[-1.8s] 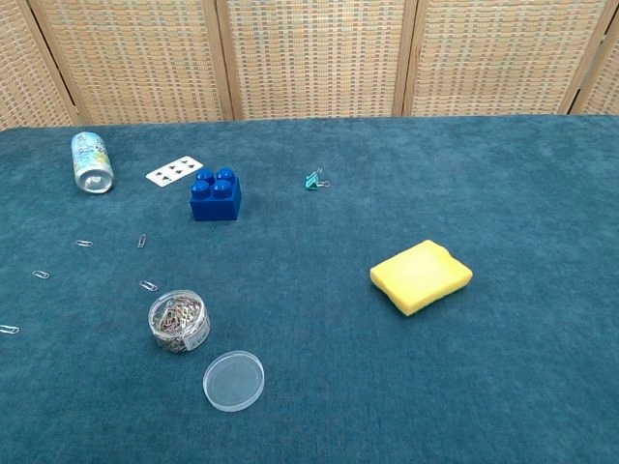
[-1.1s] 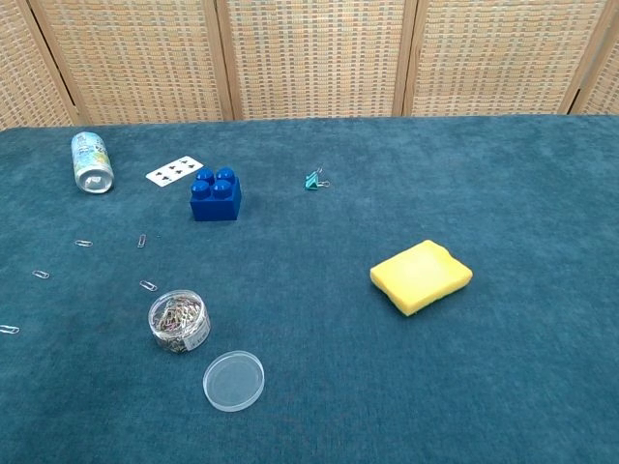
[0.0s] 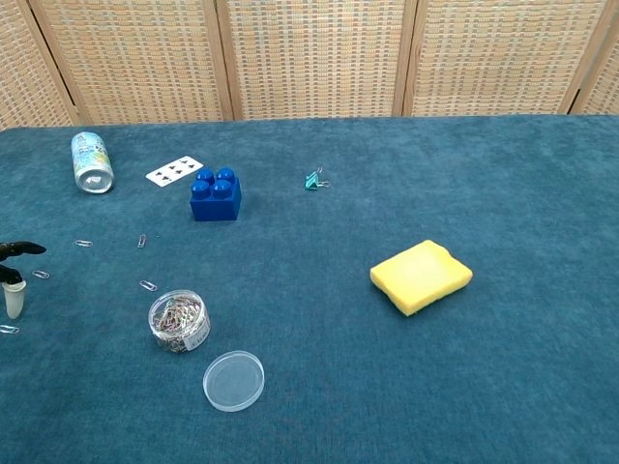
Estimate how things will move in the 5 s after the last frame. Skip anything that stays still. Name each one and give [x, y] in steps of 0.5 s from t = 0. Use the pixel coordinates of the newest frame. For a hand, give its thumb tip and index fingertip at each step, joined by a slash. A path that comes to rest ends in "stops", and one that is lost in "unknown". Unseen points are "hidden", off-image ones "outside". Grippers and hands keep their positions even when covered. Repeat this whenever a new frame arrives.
silver paper clip: [9, 330] [9, 330] [2, 331] [19, 306] [86, 277] [160, 292] [168, 302] [171, 310] [174, 315] stops
five-fingered robot hand: [0, 334]/[14, 317] [3, 336]/[14, 325] [5, 336]/[2, 328] [23, 310]/[18, 303] [91, 281]/[86, 274] [165, 297]/[161, 290] [173, 306]/[169, 300] [160, 313]/[199, 237] [94, 270]/[139, 190] [44, 250]/[64, 212] [45, 266]/[54, 247]

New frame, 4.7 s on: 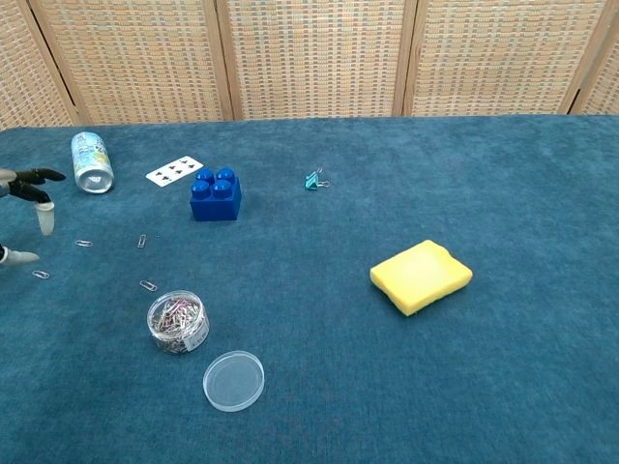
silver paper clip: [41, 275] [41, 275] [41, 275] [41, 275] [39, 276] [33, 276] [32, 262] [60, 248] [126, 263] [159, 304] [173, 317]
five-fingered robot hand: [38, 257]/[47, 234] [49, 273]/[59, 256] [38, 273]/[45, 262] [39, 277]/[46, 270] [39, 279]/[44, 273] [38, 279]/[36, 274] [38, 265]/[35, 261] [66, 252]/[63, 246] [131, 267]/[128, 261] [163, 308]/[161, 303] [164, 318]/[188, 294]

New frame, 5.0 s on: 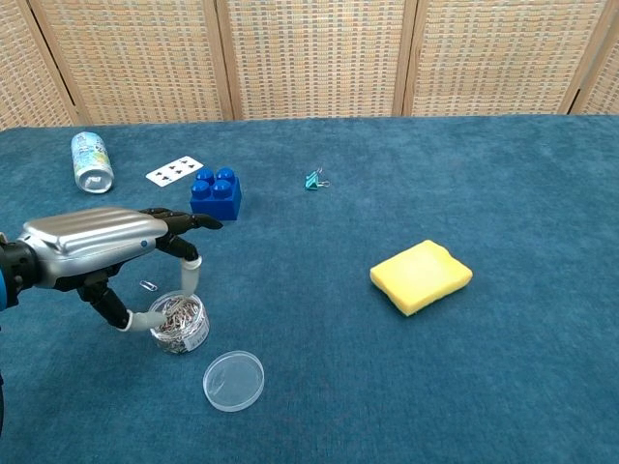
silver paper clip: hidden [84, 244] [84, 244] [84, 244] [84, 244] [85, 242] [83, 243] [81, 241] [91, 235] [123, 234] [155, 256]
five-fingered robot hand: [164, 318]/[188, 294] [126, 279]/[159, 235] [74, 239]/[94, 205] [70, 241]/[80, 218] [81, 247]/[88, 229] [86, 247]/[91, 236] [87, 246]/[86, 241] [85, 244]/[81, 239] [97, 238]/[92, 233] [128, 238]/[124, 232] [161, 261]/[157, 255]

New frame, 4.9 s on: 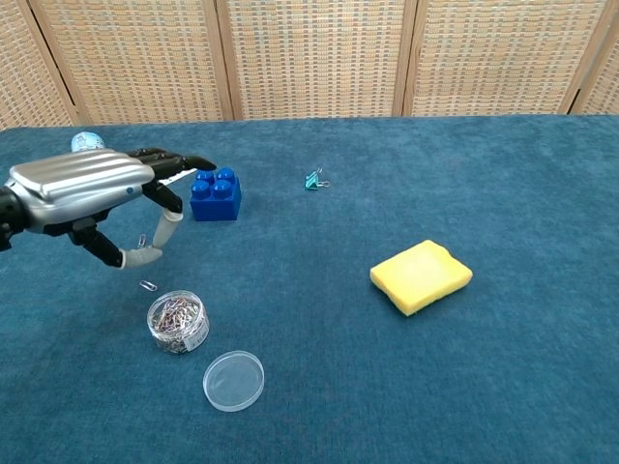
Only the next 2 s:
silver paper clip: [155, 247] [156, 290] [166, 305] [174, 316] [174, 316]
five-fingered robot hand: [161, 252]/[157, 246] [161, 295]/[158, 288] [162, 309]/[190, 272] [151, 306]/[203, 232] [103, 248]/[155, 126]

